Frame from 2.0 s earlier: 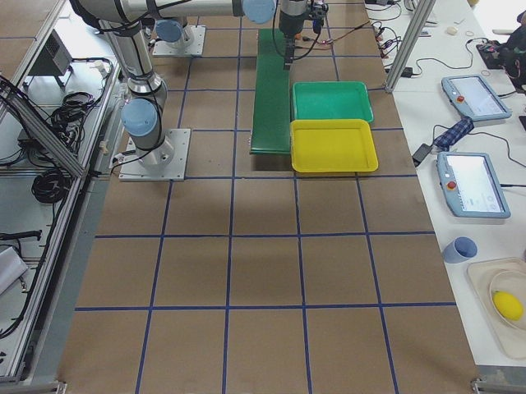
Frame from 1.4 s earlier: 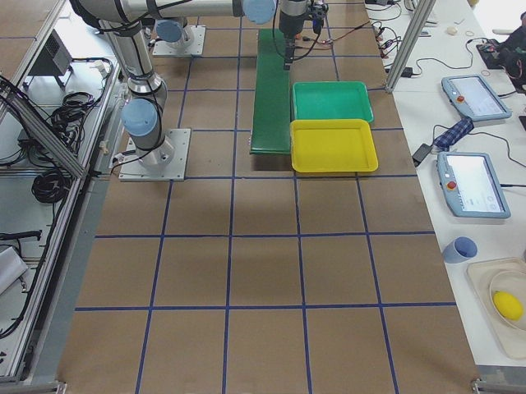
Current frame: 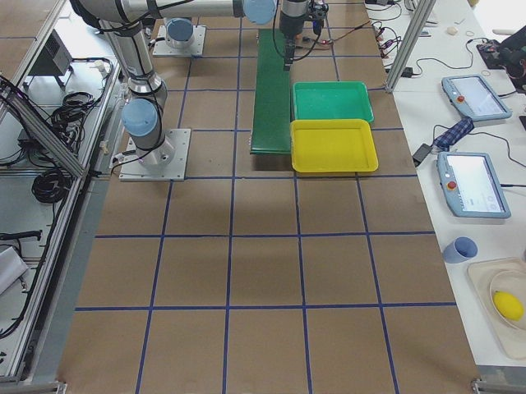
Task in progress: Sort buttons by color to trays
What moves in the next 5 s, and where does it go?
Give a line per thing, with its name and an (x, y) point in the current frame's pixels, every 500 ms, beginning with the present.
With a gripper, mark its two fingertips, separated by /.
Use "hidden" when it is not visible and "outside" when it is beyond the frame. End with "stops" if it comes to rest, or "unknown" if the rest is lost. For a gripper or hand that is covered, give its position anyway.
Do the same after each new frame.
plain orange cylinder: hidden hidden hidden hidden hidden hidden (272, 31) (272, 34) (271, 39) (271, 41) (271, 43)
robot's left gripper: (293, 14)/(286, 22) (292, 24)/(285, 30) (291, 27)/(284, 33) (290, 27)/(286, 30) (290, 16)/(284, 19) (275, 19)/(267, 20) (274, 29)/(265, 30) (275, 34)/(265, 35) (285, 21)/(268, 24) (299, 2)/(283, 6) (297, 3)/(283, 6)

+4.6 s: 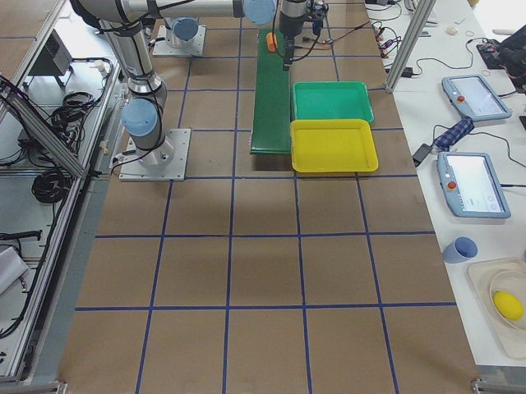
orange cylinder with white marking: hidden hidden hidden hidden hidden hidden hidden (296, 12) (292, 13) (285, 15) (279, 18)
robot's left gripper: (300, 1)/(285, 4) (297, 6)/(282, 8) (297, 11)/(283, 14) (300, 13)/(286, 15) (303, 15)/(288, 16) (303, 17)/(288, 19) (300, 20)/(289, 22) (298, 19)/(290, 20) (298, 17)/(290, 18) (295, 13)/(286, 13) (281, 28)/(271, 28)
robot's right gripper: (285, 54)/(286, 70) (285, 55)/(286, 71) (286, 55)/(286, 72) (283, 55)/(283, 71) (282, 58)/(283, 74) (273, 72)/(276, 88) (265, 91)/(271, 108) (261, 102)/(270, 118) (260, 111)/(277, 121) (259, 119)/(279, 123) (258, 124)/(280, 122)

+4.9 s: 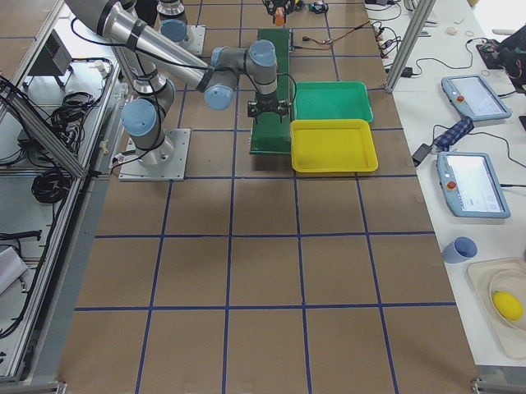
orange cylinder with white marking: (279, 16) (277, 24) (275, 31) (272, 39) (273, 40) (273, 42) (274, 44) (274, 47) (274, 49) (274, 51) (274, 53)
robot's left gripper: (283, 25)/(274, 25) (275, 38)/(265, 39) (284, 30)/(267, 34) outside/(291, 4) outside/(306, 1) outside/(301, 4) outside/(298, 7) (297, 1)/(299, 10) (297, 6)/(298, 10) (298, 1)/(298, 4) (295, 0)/(294, 3)

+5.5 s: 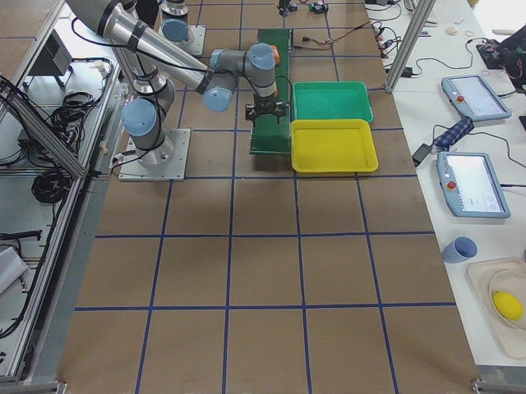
orange cylinder with white marking: (275, 55) (275, 57) (275, 60) (275, 62) (275, 65) (275, 68) (274, 70) (274, 73) (274, 76) (274, 78) (274, 81)
small black push button: (283, 11) (279, 22) (276, 34) (274, 44) (274, 48) (274, 50) (274, 52) (274, 54) (274, 55) hidden hidden
yellow-capped push button: (289, 7) (289, 7) (289, 7) (289, 7) (289, 7) (289, 7) (290, 5) (291, 3) (289, 6) (285, 19) (278, 34)
robot's left gripper: (283, 14)/(281, 16) (273, 32)/(272, 35) (273, 42)/(272, 46) (281, 27)/(279, 35) (293, 2)/(293, 9) outside/(295, 5) (289, 3)/(292, 11) (290, 9)/(291, 14) (294, 4)/(295, 7) (290, 18)/(291, 22) (277, 37)/(277, 41)

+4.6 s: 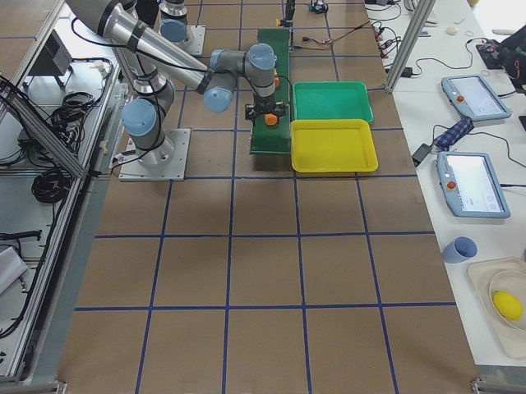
plain orange cylinder: (270, 115) (270, 118) (270, 121) (270, 123) (270, 126) (270, 129) (270, 132) (270, 135) (269, 138) (269, 141) (268, 148)
orange cylinder with white marking: (274, 79) (274, 81) (274, 84) (274, 86) (274, 88) (274, 91) (274, 94) (274, 97) (273, 99) (273, 102) (272, 105)
yellow-capped push button: (284, 22) (276, 38) (273, 47) (274, 51) (275, 55) (275, 57) (275, 60) (275, 62) (275, 65) (275, 67) (275, 69)
robot's left gripper: (286, 24)/(286, 28) (275, 41)/(275, 45) (278, 44)/(278, 50) (287, 12)/(290, 21) outside/(306, 3) outside/(323, 4) (325, 2)/(328, 10) (322, 8)/(325, 16) (320, 13)/(322, 18) (320, 13)/(321, 15) (318, 9)/(319, 11)

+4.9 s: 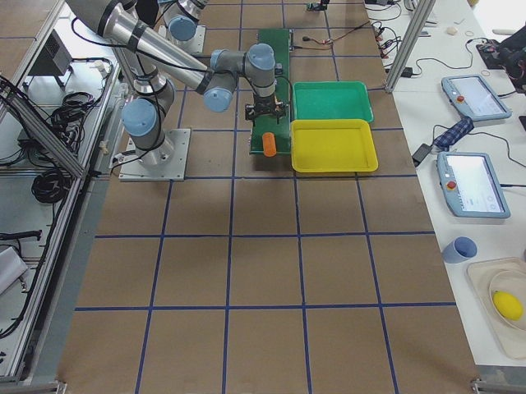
plain orange cylinder: (269, 144) (266, 164) (264, 184) (258, 203) (245, 217) (242, 220) (240, 222) stops
orange cylinder with white marking: (272, 104) (272, 107) (271, 110) (271, 113) (271, 116) (271, 119) (271, 121) (271, 124) (271, 126) (271, 129) (271, 131)
yellow-capped push button: (275, 69) (275, 72) (275, 74) (275, 77) (275, 79) (275, 82) (275, 85) (275, 87) (275, 90) (275, 92) (275, 94)
green-capped push button: (318, 7) (302, 16) (285, 25) (272, 35) (271, 44) (272, 48) (273, 51) (273, 53) hidden hidden hidden
robot's left gripper: (319, 10)/(320, 12) (303, 10)/(304, 13) (278, 21)/(279, 24) (274, 38)/(275, 42) (273, 45)/(274, 49) (285, 20)/(288, 29) outside/(305, 3) outside/(314, 7) (311, 6)/(313, 13) (312, 10)/(313, 13) (299, 15)/(300, 18)
robot's right gripper: (255, 125)/(277, 123) (255, 125)/(277, 123) (255, 126)/(277, 123) (255, 126)/(277, 123) (255, 126)/(277, 123) (255, 126)/(277, 124) (255, 127)/(276, 126) (258, 124)/(280, 126) (260, 119)/(280, 127) (261, 114)/(273, 128) (262, 109)/(265, 127)

